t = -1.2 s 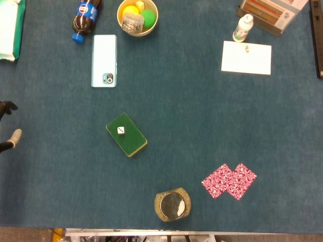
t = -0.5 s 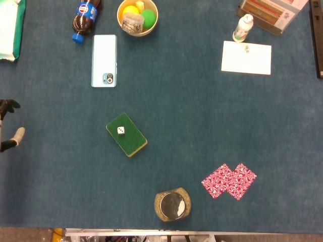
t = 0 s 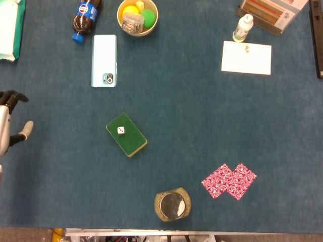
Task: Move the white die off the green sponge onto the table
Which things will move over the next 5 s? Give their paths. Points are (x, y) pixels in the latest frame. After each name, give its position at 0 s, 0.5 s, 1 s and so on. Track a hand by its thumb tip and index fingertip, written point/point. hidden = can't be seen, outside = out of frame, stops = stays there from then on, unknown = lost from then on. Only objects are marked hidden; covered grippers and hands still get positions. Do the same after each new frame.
five-fingered robot hand: (31, 123)/(27, 100) (52, 121)/(51, 98) (76, 124)/(76, 103) (93, 134)/(95, 113) (107, 142)/(110, 123) (114, 141)/(118, 122) (118, 139)/(122, 121) (119, 142)/(123, 124) (122, 142)/(125, 124) (127, 136)/(130, 120) (124, 136)/(125, 123)

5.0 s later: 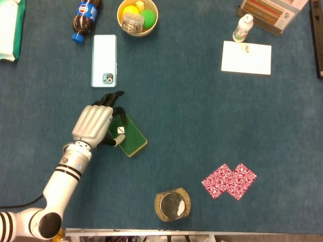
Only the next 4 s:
white die: (121, 131) (121, 131) (121, 132) (115, 128) (93, 116) (87, 116) (111, 111) (146, 127) (165, 135)
five-fingered robot hand: (124, 136)/(125, 123) (123, 136)/(122, 126) (123, 136)/(121, 128) (118, 133)/(116, 124) (95, 122)/(92, 112) (90, 121)/(86, 112) (95, 115)/(90, 95) (82, 123)/(78, 92) (73, 119)/(70, 94)

